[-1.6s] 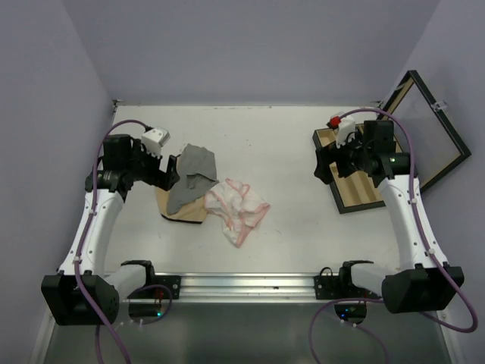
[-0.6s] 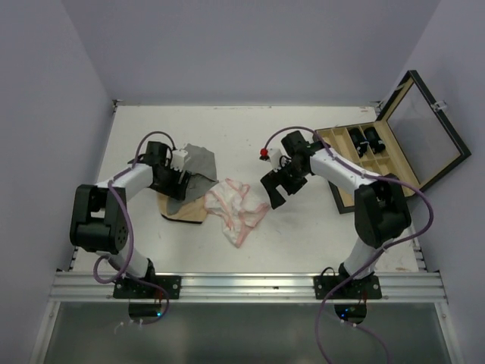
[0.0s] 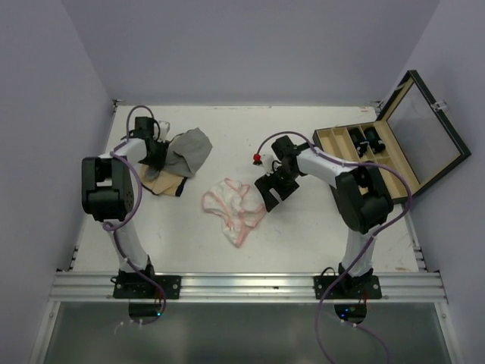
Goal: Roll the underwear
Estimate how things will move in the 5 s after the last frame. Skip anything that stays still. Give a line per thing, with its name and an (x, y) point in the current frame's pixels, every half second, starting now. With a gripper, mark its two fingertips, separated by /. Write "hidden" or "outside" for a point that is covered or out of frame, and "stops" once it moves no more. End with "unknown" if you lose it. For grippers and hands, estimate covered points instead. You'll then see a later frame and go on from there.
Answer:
white underwear with pink trim: (236, 209) (236, 209) (236, 209) (236, 209) (234, 209) (231, 210) (229, 210) (231, 199) (236, 194) stops
robot's left gripper: (151, 164)/(162, 166) (166, 146)/(180, 157) (184, 169)/(196, 181) (195, 187)/(206, 198) (204, 196)/(204, 196) (192, 205)/(195, 210) (194, 174)/(202, 186) (203, 190)/(204, 191) (208, 197)/(213, 206) (217, 167)/(224, 175) (220, 173)/(220, 173)
robot's right gripper: (268, 210)/(281, 199) (267, 202)/(271, 198) (256, 199)/(261, 193) (258, 202)/(258, 202) (261, 190)/(261, 190) (262, 188)/(265, 185) (258, 203)/(263, 200) (258, 177)/(258, 177) (252, 157)/(262, 152) (267, 190)/(273, 187) (272, 196)/(272, 196)

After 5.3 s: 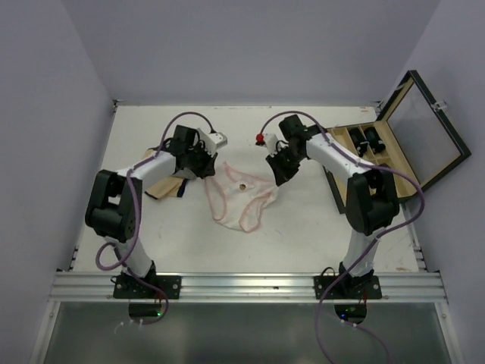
white underwear with pink trim: (239, 197) (244, 219) (243, 223) (242, 223) (242, 223) (242, 223) (243, 197) (247, 179) (247, 198) (245, 202) (244, 203)
robot's left gripper: (215, 173)/(215, 173) (208, 207)/(210, 210) (205, 179)/(211, 188) (208, 186)/(214, 193) (209, 190)/(215, 196) (214, 193)/(214, 193) (203, 162)/(203, 162) (200, 171)/(200, 171) (206, 168)/(208, 170) (199, 155)/(208, 161) (208, 175)/(215, 180)
robot's right gripper: (278, 184)/(278, 184) (286, 207)/(287, 203) (283, 194)/(288, 188) (279, 205)/(286, 202) (277, 201)/(284, 200) (277, 202)/(277, 202) (283, 163)/(284, 163) (297, 163)/(297, 163) (279, 168)/(283, 166) (286, 174)/(290, 173) (283, 192)/(290, 192)

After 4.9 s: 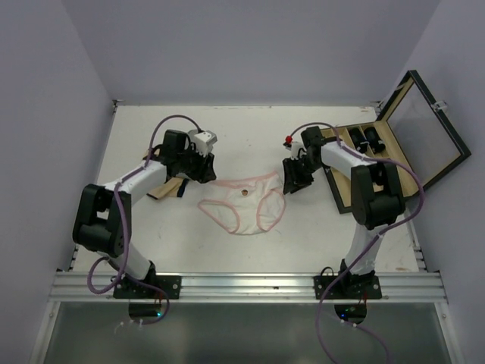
robot's left gripper: (208, 172)/(216, 177) (206, 178)/(214, 183) (205, 180)/(213, 184) (203, 188)/(205, 189) (206, 172)/(213, 178) (214, 176)/(220, 181) (214, 180)/(214, 180) (211, 170)/(211, 170) (211, 173)/(211, 173) (208, 172)/(208, 172) (203, 170)/(212, 175)
robot's right gripper: (284, 192)/(291, 192) (281, 192)/(288, 192) (281, 191)/(284, 191) (284, 199)/(284, 199) (284, 186)/(289, 184) (281, 183)/(286, 182) (284, 184)/(285, 183) (285, 183)/(285, 183) (277, 180)/(281, 180) stops

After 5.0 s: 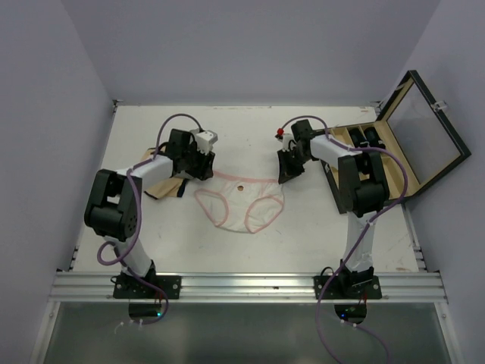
robot's left gripper: (204, 169)/(212, 175) (215, 175)/(219, 179) (216, 181)/(221, 185) (213, 173)/(220, 178) (215, 186)/(220, 189) (234, 164)/(240, 170) (226, 189)/(230, 194) (225, 194)/(229, 198) (228, 153)/(233, 159) (232, 152)/(240, 160) (241, 153)/(245, 157)
robot's right gripper: (280, 182)/(281, 182) (281, 171)/(284, 170) (276, 193)/(277, 193) (279, 178)/(282, 177) (281, 198)/(281, 198) (265, 198)/(267, 197) (268, 210)/(268, 210) (258, 220)/(259, 220) (259, 156)/(267, 153) (259, 166)/(267, 162) (260, 161)/(263, 159)

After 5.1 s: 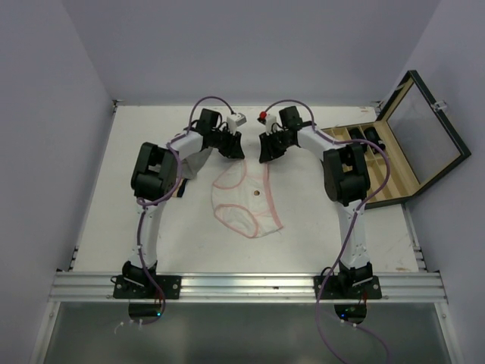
white underwear with pink trim: (246, 198) (246, 199) (247, 194) (248, 199) (250, 212) (253, 224) (255, 233) (256, 235) (255, 233) (244, 201) (240, 192)
robot's left gripper: (242, 155)/(245, 157) (244, 156)/(244, 156) (245, 152)/(245, 152) (242, 158)/(242, 158) (245, 188)/(245, 188) (246, 207)/(246, 207) (247, 221)/(247, 221) (247, 234)/(247, 239) (246, 209)/(248, 216) (230, 191)/(233, 194) (233, 165)/(239, 174)
robot's right gripper: (260, 161)/(263, 160) (262, 162)/(262, 162) (262, 156)/(262, 156) (264, 162)/(264, 162) (269, 184)/(269, 184) (272, 209)/(272, 209) (272, 225)/(272, 225) (271, 226)/(273, 222) (271, 221)/(273, 219) (254, 187)/(256, 186) (267, 163)/(269, 163)

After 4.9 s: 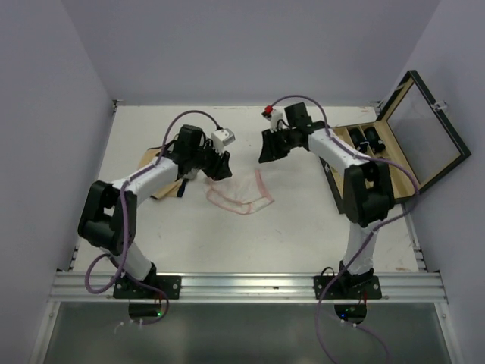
robot's left gripper: (226, 168)/(232, 175) (247, 185)/(250, 193) (253, 184)/(256, 193) (256, 193)/(258, 201) (258, 198)/(258, 198) (265, 195)/(265, 195) (263, 204)/(263, 204) (262, 203)/(262, 203) (262, 189)/(262, 189) (264, 189)/(264, 189) (263, 207)/(263, 208)
robot's right gripper: (260, 161)/(263, 160) (268, 201)/(269, 201) (266, 198)/(267, 198) (266, 198)/(267, 199) (266, 199)/(267, 199) (266, 199)/(267, 199) (267, 200)/(268, 200) (272, 200)/(272, 200) stops

